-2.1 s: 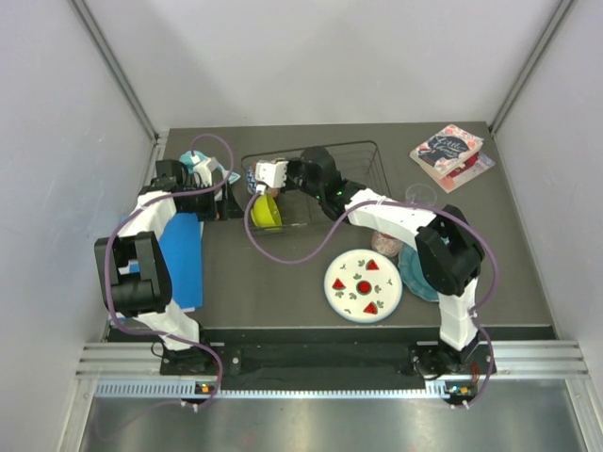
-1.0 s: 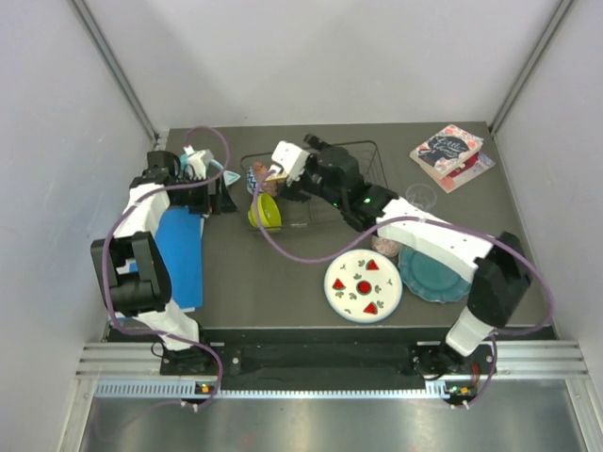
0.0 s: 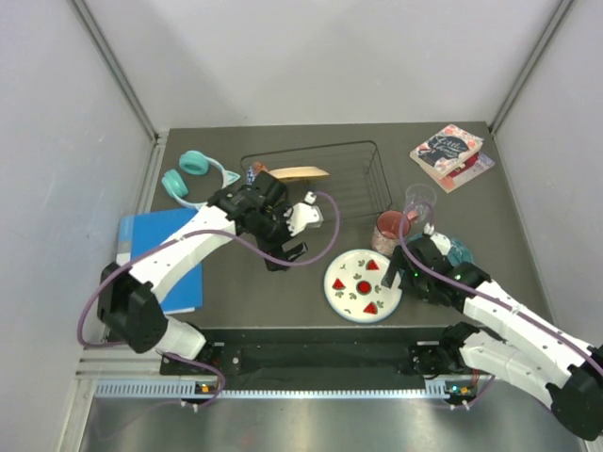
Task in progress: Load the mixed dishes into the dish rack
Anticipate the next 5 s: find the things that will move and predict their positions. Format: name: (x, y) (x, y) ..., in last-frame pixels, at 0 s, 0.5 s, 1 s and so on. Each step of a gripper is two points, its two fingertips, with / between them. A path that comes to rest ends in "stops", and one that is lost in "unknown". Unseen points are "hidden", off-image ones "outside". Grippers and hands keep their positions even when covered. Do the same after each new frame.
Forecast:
white watermelon-pattern plate: (363, 285) (360, 285) (356, 284) (351, 283) (341, 281) (328, 279) (321, 279) (317, 277) (303, 217) (293, 208) (306, 204)
robot's left gripper: (277, 239)/(287, 268) (297, 249)/(303, 279) (303, 265)/(306, 294) (308, 263)/(311, 292) (297, 271)/(303, 300) (288, 280)/(299, 307) (280, 282)/(293, 310) (263, 225)/(283, 253) (187, 207)/(218, 223) (171, 206)/(200, 210) (179, 202)/(206, 205)
robot's right gripper: (385, 280)/(416, 292) (379, 289)/(407, 302) (366, 282)/(390, 291) (364, 283)/(387, 288) (355, 291)/(377, 289) (340, 285)/(353, 282) (333, 278)/(335, 278) (332, 280)/(333, 279) (323, 188)/(325, 185) (315, 207)/(315, 204) (321, 196)/(322, 193)

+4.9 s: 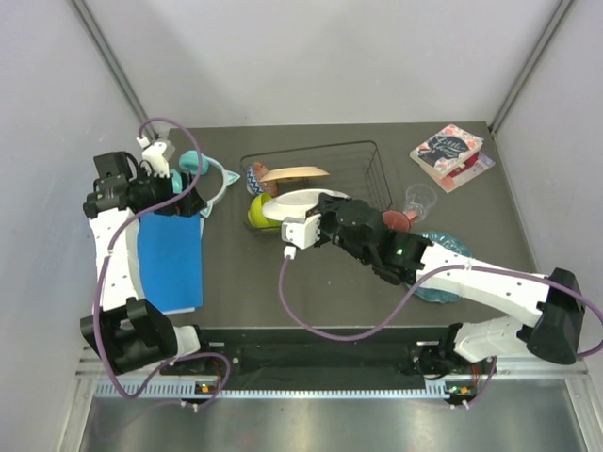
white watermelon-pattern plate: (306, 204) (305, 200) (300, 190) stops
robot's left gripper: (178, 200)/(206, 204) (180, 200)/(207, 203) (185, 210)/(211, 212) (185, 208)/(211, 210) (186, 208)/(211, 211) (187, 210)/(212, 212) (187, 210)/(213, 212) (187, 210)/(213, 212) (188, 210)/(213, 212) (229, 206)/(253, 220) (299, 224)/(313, 254)
robot's right gripper: (320, 197)/(321, 194) (320, 194)/(320, 191) (310, 177)/(311, 174) (311, 178)/(312, 176) (313, 177)/(313, 174) (311, 180)/(311, 178) (310, 186)/(311, 184) (303, 183)/(306, 171) (312, 184)/(327, 155) (390, 165)/(429, 158) (452, 236)/(478, 260)

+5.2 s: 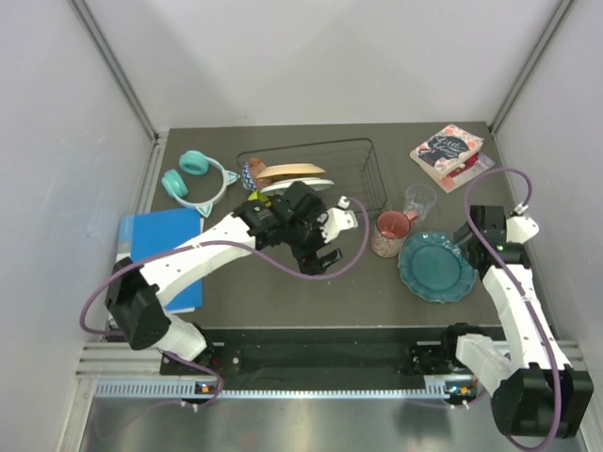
teal scalloped plate: (436, 267) (436, 267) (434, 264) (428, 253) (428, 249) (431, 250) (434, 258) (429, 255) (397, 239) (334, 219) (316, 227)
pink patterned mug: (390, 234) (390, 234) (387, 233) (377, 232) stops
robot's left gripper: (314, 240)/(324, 271) (329, 250)/(337, 278) (340, 244)/(348, 272) (333, 244)/(341, 271) (329, 240)/(337, 268) (322, 228)/(332, 258) (288, 206)/(304, 234) (237, 207)/(261, 223) (226, 207)/(251, 216) (216, 201)/(241, 203) (208, 203)/(234, 203)
robot's right gripper: (463, 242)/(488, 269) (452, 268)/(471, 297) (450, 273)/(462, 294) (450, 275)/(451, 278) (452, 267)/(454, 269) (459, 253)/(459, 253) (463, 257)/(463, 257) (461, 240)/(461, 240) (447, 214)/(447, 214) (334, 182)/(334, 182) (294, 183)/(294, 183)

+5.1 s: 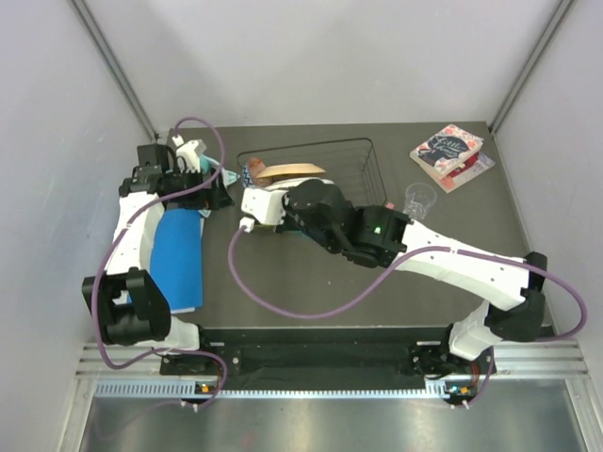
teal scalloped plate: (313, 229) (292, 269) (297, 267) (300, 265) (300, 265) (296, 266) (285, 279) (280, 302) (284, 300) (288, 295) (286, 293)
robot's left gripper: (208, 203)/(233, 203) (207, 207)/(232, 207) (214, 233)/(236, 246) (247, 259)/(263, 278) (257, 254)/(272, 273) (261, 256)/(276, 274) (257, 264)/(260, 268) (275, 264)/(278, 267) (252, 264)/(260, 284) (260, 260)/(268, 280) (268, 264)/(275, 281)
robot's right gripper: (292, 191)/(292, 191) (281, 162)/(281, 162) (324, 260)/(333, 251) (314, 264)/(331, 253) (321, 265)/(339, 255) (315, 264)/(328, 257) (318, 271)/(321, 269) (308, 287)/(310, 285) (304, 273)/(306, 271) (303, 264)/(304, 262) (296, 264)/(297, 262)

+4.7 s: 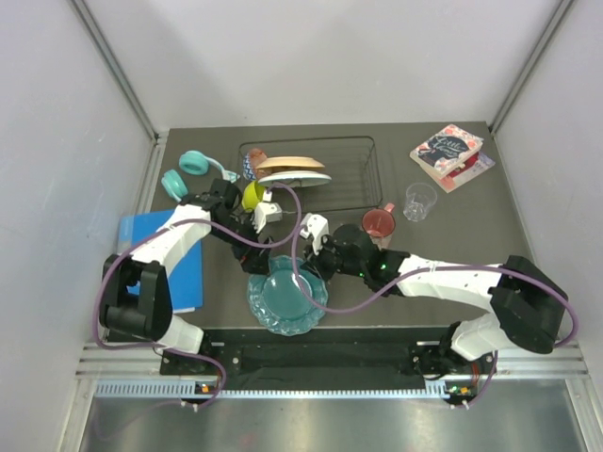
teal scalloped plate: (287, 296) (285, 291) (279, 282) (271, 237) (293, 206) hidden (292, 201) (296, 196) (292, 196) (290, 199) (290, 202)
robot's left gripper: (261, 254)/(271, 274) (271, 271)/(274, 285) (271, 274)/(271, 277) (248, 224)/(251, 230) (285, 184)/(287, 191) (287, 189)/(289, 196) (282, 188)/(283, 195) (282, 180)/(283, 186) (276, 171)/(277, 177) (277, 183)/(278, 190) (282, 190)/(283, 196)
robot's right gripper: (301, 264)/(302, 262) (292, 260)/(293, 258) (290, 250)/(291, 248) (302, 232)/(325, 203) (371, 202)/(412, 189) (369, 211)/(409, 198) (362, 217)/(400, 201) (356, 221)/(393, 204) (354, 222)/(391, 205) (354, 225)/(391, 208) (356, 227)/(392, 211)

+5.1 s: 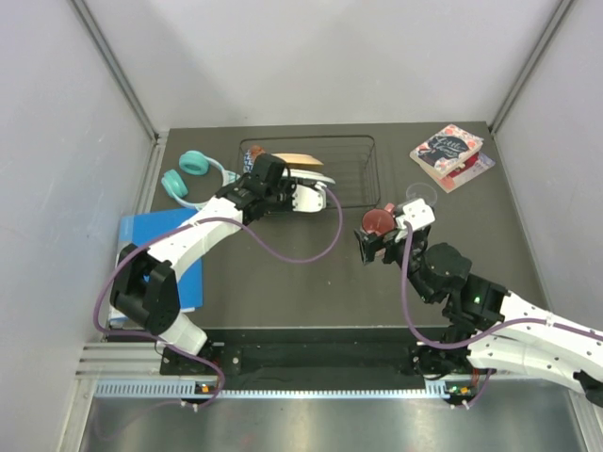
white watermelon-pattern plate: (300, 177) (309, 181) (320, 186) (323, 188) (322, 188) (321, 187) (322, 184) (322, 178) (321, 175) hidden hidden
robot's left gripper: (282, 188)/(282, 196) (276, 166)/(279, 199) (261, 159)/(267, 195) (239, 148)/(252, 183) (215, 143)/(237, 174) (207, 152)/(232, 178) (208, 152)/(233, 178) (209, 153)/(234, 178) (210, 156)/(235, 182) (207, 160)/(232, 185) (197, 156)/(224, 180)
robot's right gripper: (357, 228)/(392, 212) (350, 231)/(386, 215) (355, 202)/(391, 194) (335, 183)/(366, 166) (332, 190)/(355, 163) (328, 206)/(347, 179) (333, 199)/(351, 174) (339, 178)/(344, 172) (328, 171)/(331, 167) (290, 178)/(291, 174) (278, 172)/(279, 168)

